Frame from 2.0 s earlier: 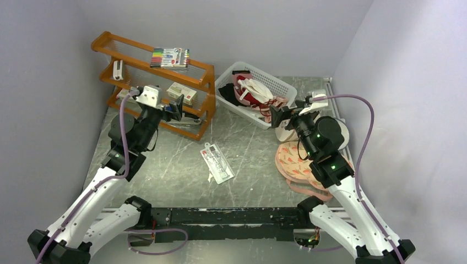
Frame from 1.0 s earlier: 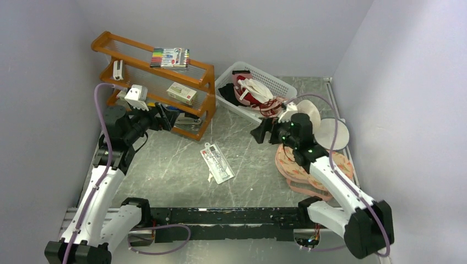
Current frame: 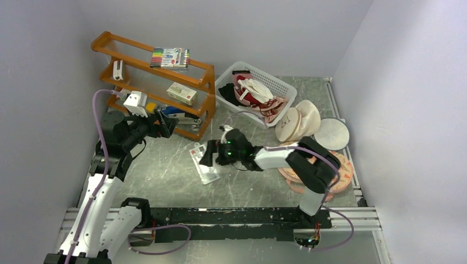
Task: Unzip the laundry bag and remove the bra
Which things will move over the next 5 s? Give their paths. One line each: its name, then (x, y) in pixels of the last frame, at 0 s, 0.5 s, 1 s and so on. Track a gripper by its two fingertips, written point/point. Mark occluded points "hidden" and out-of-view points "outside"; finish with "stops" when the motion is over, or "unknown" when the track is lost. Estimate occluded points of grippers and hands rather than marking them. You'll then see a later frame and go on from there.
flat white stationery packet: (205, 163) (188, 164) stops
cream round mesh laundry bag: (298, 122) (298, 122) (298, 122) (298, 122) (298, 122) (299, 122) (304, 118) (269, 127) (237, 161) (233, 166) (220, 167)
robot's left gripper: (160, 116)/(177, 119) (160, 119)/(178, 121) (160, 136)/(177, 132) (162, 133)/(178, 131) (163, 135)/(179, 135) (164, 134)/(180, 135) (164, 134)/(180, 135) (165, 134)/(180, 135) (165, 134)/(181, 134) (188, 140)/(200, 145) (207, 149)/(215, 154)
robot's right gripper: (199, 163)/(215, 161) (189, 156)/(204, 151) (259, 118)/(283, 120) (285, 132)/(305, 137) (286, 123)/(300, 127) (296, 133)/(299, 135) (311, 110)/(312, 110) (281, 112)/(282, 112) (241, 149)/(242, 149) (234, 151)/(234, 151) (226, 156)/(226, 156)

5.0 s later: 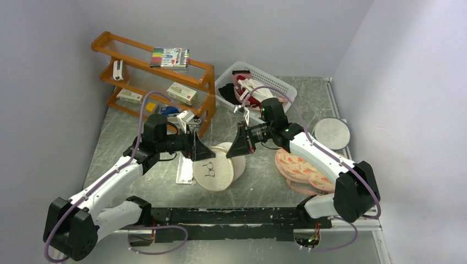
cream round mesh laundry bag: (219, 167) (221, 161) (221, 156) (218, 152) stops
robot's left gripper: (208, 150)/(215, 155) (211, 155)/(212, 156) (211, 151)/(211, 151) (209, 147)/(209, 147) stops
robot's right gripper: (226, 156)/(226, 156) (231, 141)/(232, 140) (237, 138)/(250, 134) (228, 157)/(244, 151) (216, 174)/(228, 169) (213, 169)/(218, 167) (214, 165)/(217, 164) (212, 164)/(215, 163) (216, 164)/(217, 164) (238, 166)/(238, 165) (248, 152)/(249, 152)

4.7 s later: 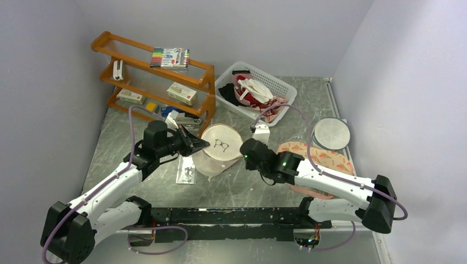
cream round mesh laundry bag: (217, 150) (219, 150) (220, 150) (222, 150) (223, 150) (223, 151) (223, 151) (224, 153) (224, 155) stops
robot's left gripper: (208, 144)/(208, 144) (204, 146)/(213, 140) (200, 133)/(215, 134) (223, 142)/(236, 157) (232, 143)/(240, 154) (234, 146)/(239, 152) (236, 148)/(236, 148) (233, 148)/(233, 148) (228, 152)/(230, 154) (233, 144)/(242, 152) (235, 148)/(235, 148)
robot's right gripper: (247, 157)/(248, 157) (250, 155)/(251, 155) (247, 153)/(248, 153) (243, 151)/(244, 151) (243, 151)/(244, 151) (242, 152)/(243, 152) (241, 152)/(241, 152) (250, 139)/(251, 139) (246, 139)/(247, 139) (241, 147)/(241, 147) (240, 147)/(241, 146)

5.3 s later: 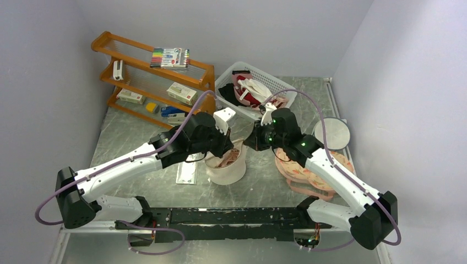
cream round mesh laundry bag: (225, 160) (227, 160) (226, 161) (231, 162) (232, 164) (234, 165) (235, 166) (234, 166) (233, 164) (231, 163) (229, 160)
pink satin bra: (228, 159) (230, 159) (225, 163) (228, 169) (232, 173) (236, 174) stops
robot's left gripper: (233, 146)/(233, 146) (231, 146)/(231, 147) (229, 148)/(234, 152) (228, 147)/(228, 147) (220, 144)/(220, 144) (218, 142)/(218, 142) (221, 145)/(221, 145) (224, 144)/(224, 144) (222, 138)/(222, 138) (219, 134)/(219, 134) (211, 128)/(211, 128)
robot's right gripper: (245, 142)/(246, 142) (246, 138)/(246, 137) (241, 146)/(241, 146) (238, 149)/(238, 149) (244, 145)/(244, 144) (243, 145)/(244, 145) (239, 146)/(239, 146) (229, 148)/(229, 148) (237, 143)/(243, 141) (242, 153)/(261, 148) (247, 168)/(263, 164)

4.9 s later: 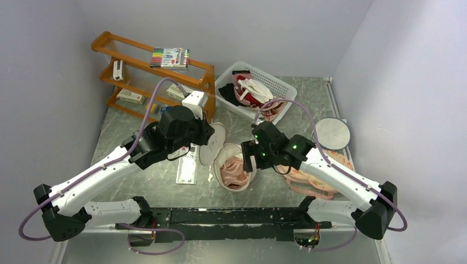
pink satin bra: (235, 171) (238, 166) (242, 162) (242, 162) (242, 162) (239, 162) (236, 158) stops
robot's left gripper: (213, 129)/(213, 129) (198, 130)/(198, 130) (186, 146)/(194, 146) (194, 150)/(212, 152) (213, 159)/(229, 164) (222, 156)/(222, 156) (220, 152)/(220, 152) stops
robot's right gripper: (245, 168)/(263, 163) (254, 151)/(256, 150) (247, 145)/(248, 144) (246, 144)/(246, 144) (245, 146)/(245, 146) (244, 146)/(245, 146) (244, 141)/(250, 138) (239, 154)/(247, 149) (234, 155)/(239, 152) (234, 152)/(240, 148) (232, 149)/(237, 146)

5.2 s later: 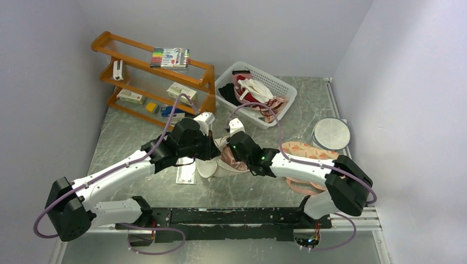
pink satin bra: (236, 157) (235, 161) (236, 151) (246, 132) (266, 114) (256, 91) (253, 67) (261, 84) (252, 79) (257, 90) (255, 90)
robot's right gripper: (233, 148)/(236, 146) (236, 149)/(237, 149) (237, 134)/(238, 133) (257, 112)/(258, 111) (300, 91)/(301, 91) (262, 70)/(263, 70) (273, 41)/(273, 42) (270, 70)/(270, 70) (247, 53)/(248, 54) (240, 87)/(241, 87) (242, 86)/(256, 88)

